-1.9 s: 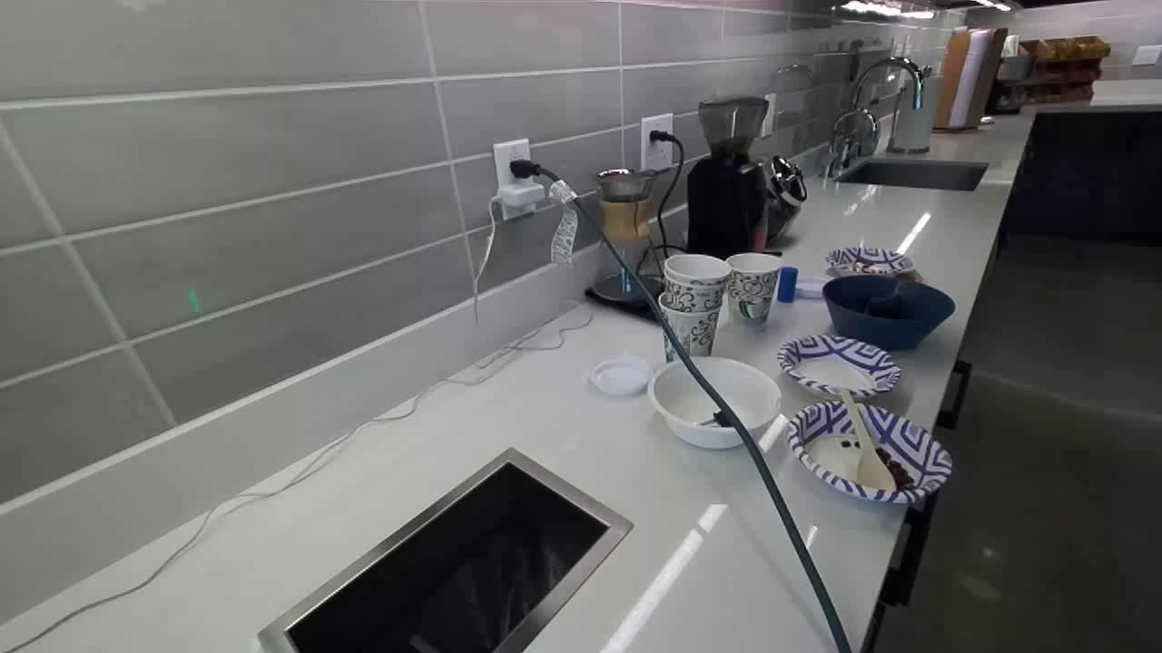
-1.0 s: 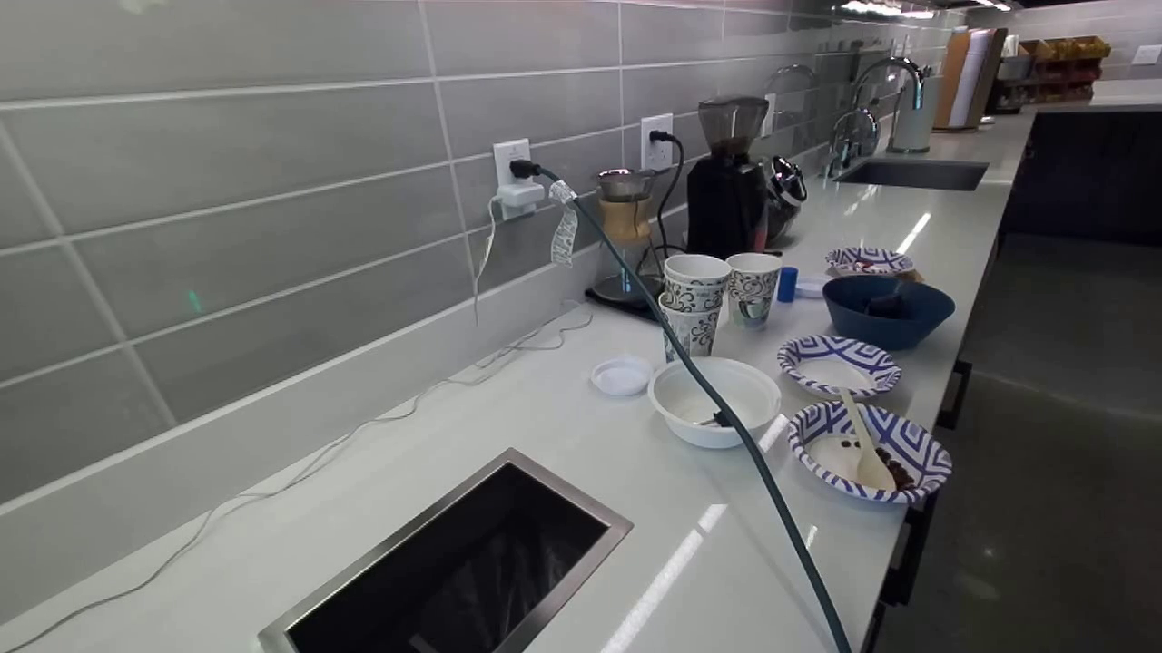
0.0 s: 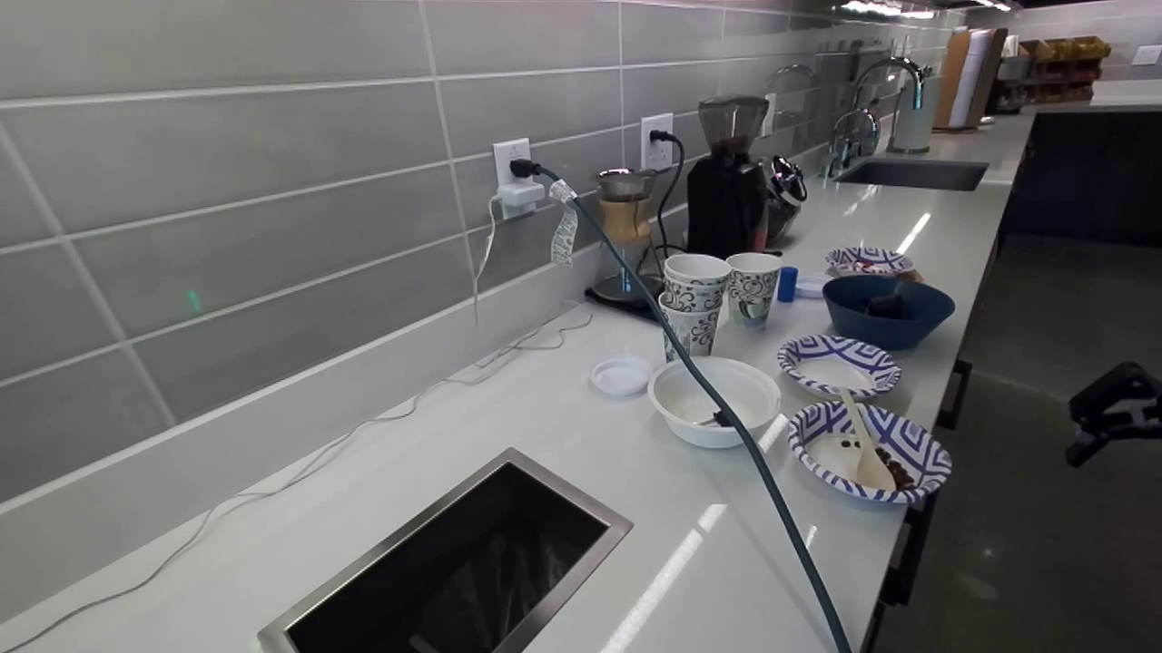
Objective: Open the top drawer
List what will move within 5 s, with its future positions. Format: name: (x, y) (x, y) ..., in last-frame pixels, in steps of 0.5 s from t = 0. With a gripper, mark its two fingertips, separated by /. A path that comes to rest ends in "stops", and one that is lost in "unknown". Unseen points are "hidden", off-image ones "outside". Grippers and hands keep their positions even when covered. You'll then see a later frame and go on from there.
white drawer with dark front and black handle: (902, 550) (902, 550) (902, 550) (902, 550) (902, 550) (902, 550) (910, 552) (927, 553) (946, 554) (955, 555) (957, 555)
gripper: outside/(1078, 463) outside/(1064, 483) (1154, 551)/(1042, 495) (1098, 574)/(1000, 519) (1054, 588)/(968, 532) (998, 586)/(924, 532) (995, 593)/(921, 541) (1049, 611)/(965, 556) outside/(1065, 587) outside outside/(1117, 593)

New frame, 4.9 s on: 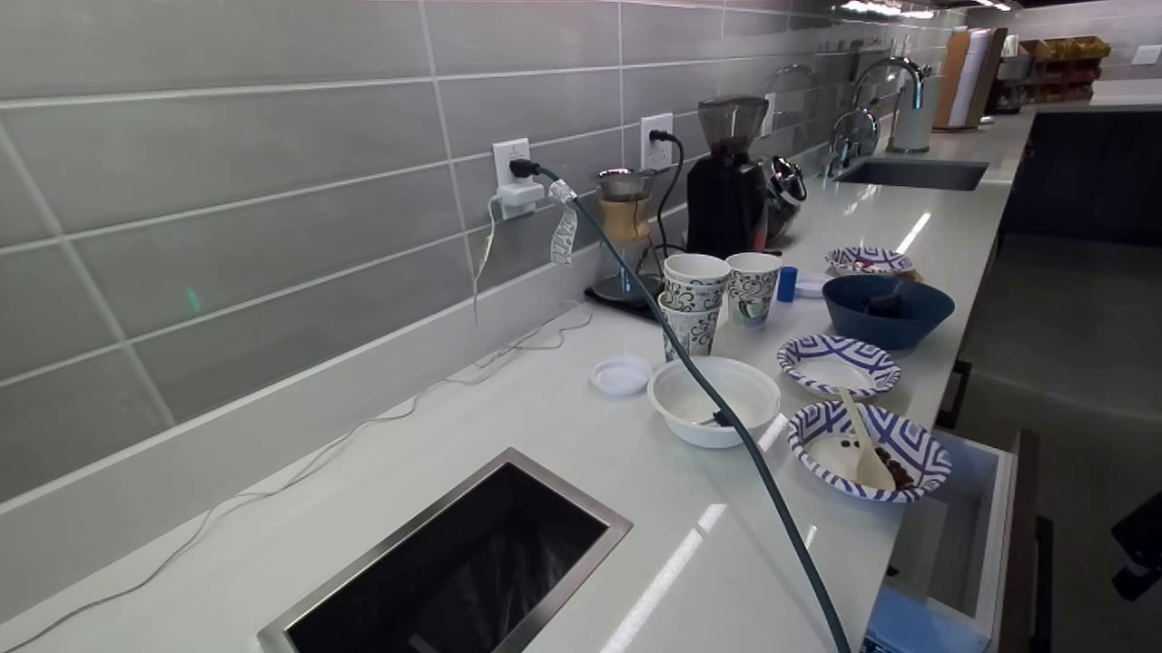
white drawer with dark front and black handle: (957, 555) (957, 555) (957, 555) (957, 555) (957, 555) (961, 556) (979, 560) (998, 565) (1011, 568) stops
gripper: outside/(1132, 596) (1156, 572)/(1055, 572) (1127, 461)/(1050, 489) (1106, 469)/(1041, 503) (1064, 481)/(1033, 526) (1002, 493)/(992, 511) (984, 524)/(984, 524) (1050, 545)/(1050, 545) (1151, 581)/(1151, 582) outside (1153, 474)/(1130, 485)

